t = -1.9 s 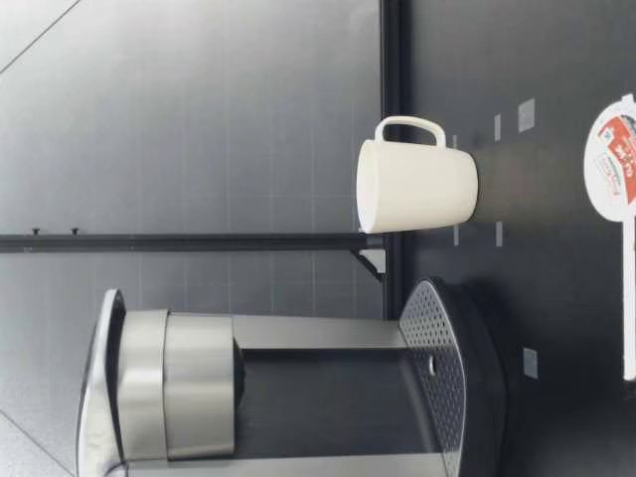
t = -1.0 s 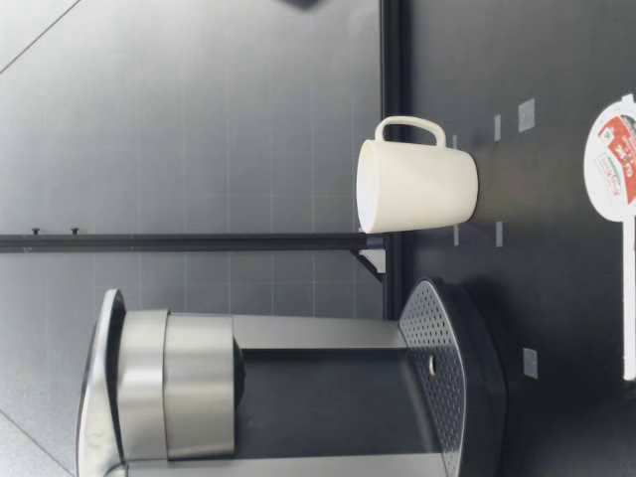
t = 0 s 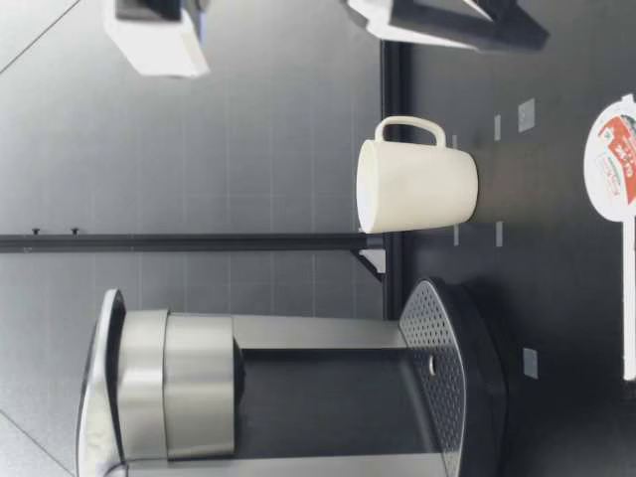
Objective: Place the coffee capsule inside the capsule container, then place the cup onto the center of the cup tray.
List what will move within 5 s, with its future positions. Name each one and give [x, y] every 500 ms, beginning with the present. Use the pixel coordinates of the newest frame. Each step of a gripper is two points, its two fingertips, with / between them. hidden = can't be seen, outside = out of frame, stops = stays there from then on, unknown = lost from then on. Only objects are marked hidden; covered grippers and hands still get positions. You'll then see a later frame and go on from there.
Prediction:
white coffee capsule: [620, 162] [620, 162] [620, 162] [620, 162] [591, 179] [425, 167] [452, 127] [461, 102] [459, 87] [457, 73] [439, 85]
silver coffee machine lid: [123, 383] [123, 383] [123, 383] [123, 383] [123, 383] [123, 383] [123, 383] [123, 383] [123, 383] [123, 383] [107, 386]
right gripper: [507, 14]/[545, 42] [614, 64]/[580, 107] [634, 120]/[600, 155] [634, 149]/[604, 177] [603, 176]/[559, 191] [396, 160]/[372, 169] [428, 115]/[399, 128] [439, 87]/[408, 105] [437, 71]/[406, 92] [434, 56]/[404, 80] [415, 70]/[388, 89]
left gripper: outside outside outside outside outside [78, 432]/[84, 437] [114, 371]/[114, 376] [124, 346]/[123, 351] [118, 346]/[119, 351] [111, 345]/[115, 350] [74, 353]/[78, 358]

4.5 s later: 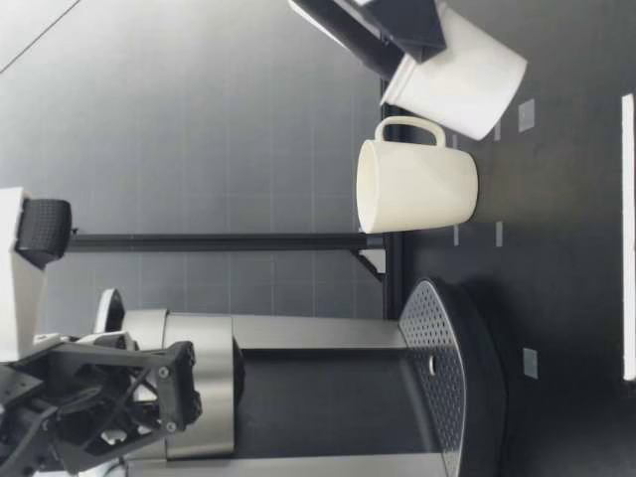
white coffee capsule: [457, 73] [439, 85] [421, 98] [402, 111] [295, 137] [156, 182] [46, 247] [64, 293] [95, 319] [108, 328] [119, 334]
silver coffee machine lid: [123, 383] [107, 386] [91, 389] [75, 393] [59, 397] [49, 399] stops
right gripper: [434, 56]/[404, 80] [415, 70]/[388, 89] [396, 85]/[371, 98] [377, 99]/[355, 107] [262, 123]/[273, 110] [120, 173]/[149, 148] [17, 251]/[43, 225] [44, 304]/[62, 273] [77, 333]/[87, 301] [91, 343]/[101, 310] [103, 352]/[111, 318]
left gripper: [111, 345]/[115, 350] [74, 353]/[78, 358] [37, 361]/[40, 367] [0, 370]/[3, 376] outside outside outside outside outside outside outside

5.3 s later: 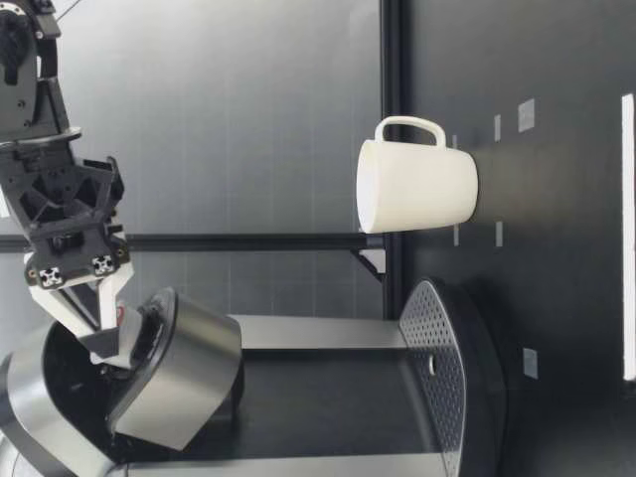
silver coffee machine lid: [49, 399] [49, 399] [49, 399] [49, 399] [49, 399] [52, 399] [74, 394] [98, 389] [110, 386] [118, 384] [123, 383]
right gripper: [110, 357]/[117, 322] [68, 318]/[72, 288] [25, 280]/[27, 253] [0, 209]/[0, 186] [0, 163]/[0, 142] [0, 163]/[0, 142] [0, 161]/[0, 141] [0, 161]/[0, 140] [0, 163]/[0, 143] [0, 172]/[0, 153] [68, 161]/[66, 149]
left gripper: outside outside outside outside outside outside [10, 460]/[16, 464] [21, 440]/[27, 444] [36, 413]/[42, 417] outside outside

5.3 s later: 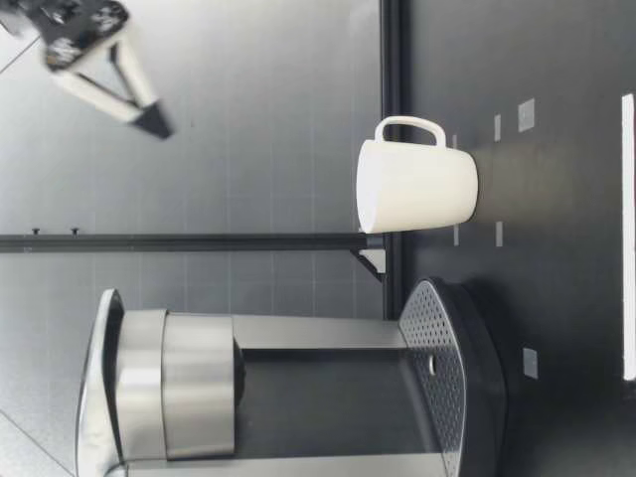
cream mug: [415, 182] [415, 182] [415, 182] [415, 182] [415, 182] [415, 182] [386, 213] [371, 262] [375, 306] [376, 323] [376, 336]
right gripper: [169, 134]/[164, 132] [274, 120]/[256, 127] [358, 126]/[341, 137] [380, 131]/[361, 141] [401, 129]/[385, 135] [405, 133]/[396, 135] [378, 162]/[371, 161] [363, 210]/[357, 209] [367, 257]/[362, 256] [372, 276]/[368, 274] [368, 289]/[366, 287]

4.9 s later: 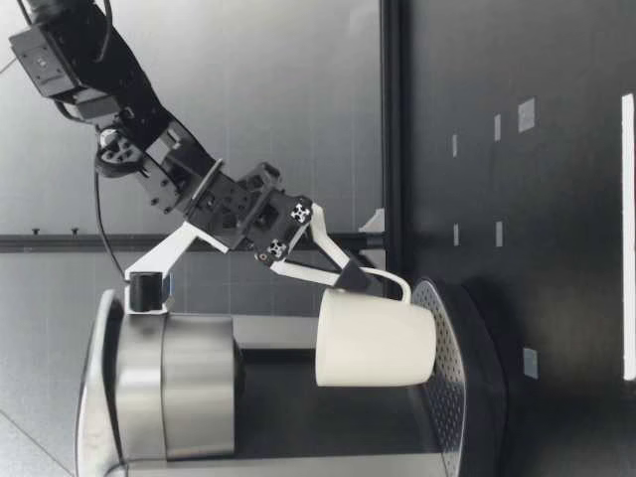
right gripper: [368, 289]/[364, 287] [370, 288]/[376, 286] [368, 289]/[381, 286] [361, 252]/[365, 244] [314, 198]/[317, 193] [251, 194]/[258, 180] [239, 196]/[246, 178] [242, 194]/[248, 177] [245, 193]/[251, 175] stops
left gripper: outside outside outside outside outside [32, 393]/[37, 397] [59, 389]/[64, 394] [67, 384]/[72, 390] [69, 379]/[73, 385] [70, 375]/[74, 381] [73, 368]/[77, 374]

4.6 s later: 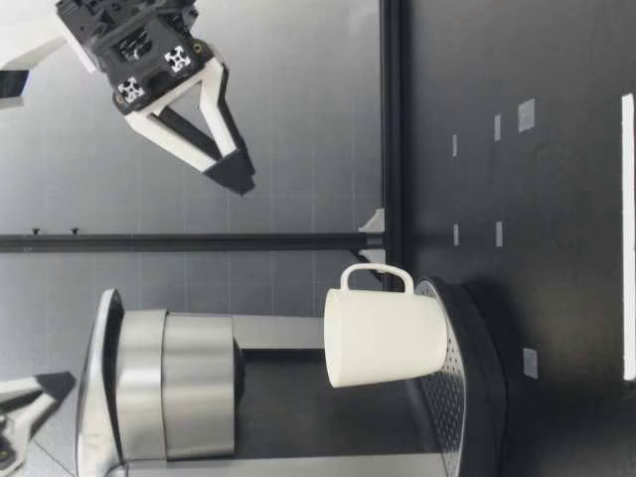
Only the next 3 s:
right gripper: [248, 191]/[253, 174] [247, 192]/[252, 175] [245, 193]/[250, 177] [243, 195]/[248, 178] [226, 194]/[235, 177] [208, 193]/[221, 176] [191, 192]/[207, 175]
left gripper: [71, 374]/[75, 380] [74, 366]/[78, 373] [77, 359]/[81, 366] [81, 352]/[84, 359] outside outside outside

